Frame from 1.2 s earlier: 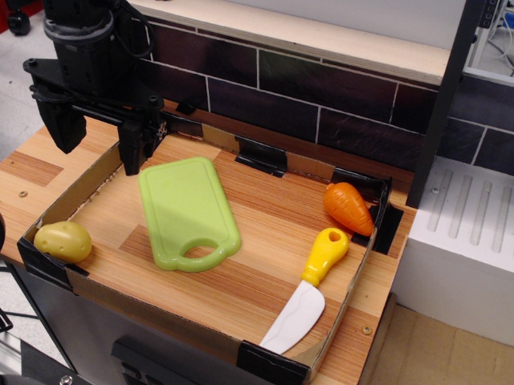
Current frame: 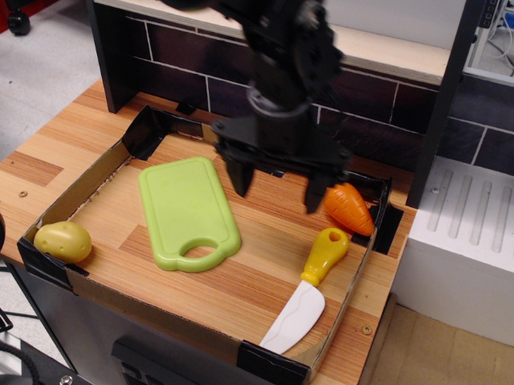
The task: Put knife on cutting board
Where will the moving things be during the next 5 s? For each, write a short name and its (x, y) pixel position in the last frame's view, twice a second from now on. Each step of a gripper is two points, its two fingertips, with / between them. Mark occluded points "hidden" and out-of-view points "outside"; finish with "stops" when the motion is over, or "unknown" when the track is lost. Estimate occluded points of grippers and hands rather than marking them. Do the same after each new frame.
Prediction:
toy knife with yellow handle: (307, 292) (307, 292) (307, 292) (305, 288) (301, 280) (291, 270) (254, 248) (217, 226) (180, 205) (179, 209) (178, 212)
black robot gripper: (242, 197)/(311, 213) (258, 224)/(326, 240) (274, 251)/(341, 268) (284, 255)/(345, 271) (290, 243)/(342, 256) (287, 229)/(330, 240) (246, 211)/(287, 218) (204, 193)/(245, 197) (162, 176)/(202, 175) (155, 161)/(212, 160) (150, 152)/(218, 151)

